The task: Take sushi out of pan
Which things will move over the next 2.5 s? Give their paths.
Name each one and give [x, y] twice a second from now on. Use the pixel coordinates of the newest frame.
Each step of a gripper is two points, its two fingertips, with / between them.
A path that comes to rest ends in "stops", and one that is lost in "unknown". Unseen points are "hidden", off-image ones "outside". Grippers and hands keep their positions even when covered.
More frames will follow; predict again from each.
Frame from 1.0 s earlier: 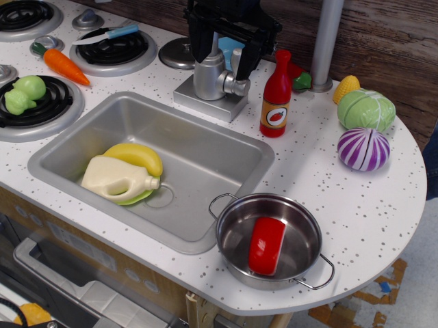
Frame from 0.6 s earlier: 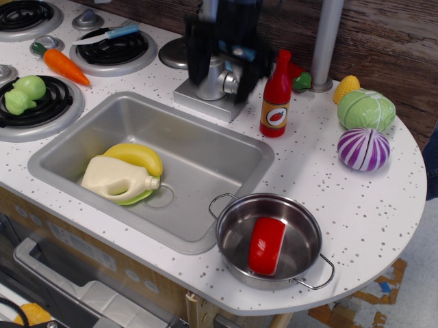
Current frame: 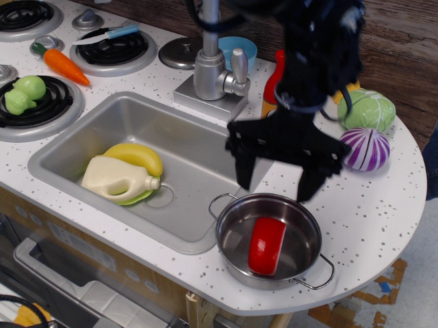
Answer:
red and white sushi piece: [267, 246] [266, 246] [264, 245] [275, 225] [293, 192] [308, 166]
black robot gripper: [244, 188]/[302, 201] [239, 230]/[296, 245] [235, 238]/[284, 250] [254, 222]/[295, 231] [274, 189]/[313, 198] [289, 162]/[327, 172]

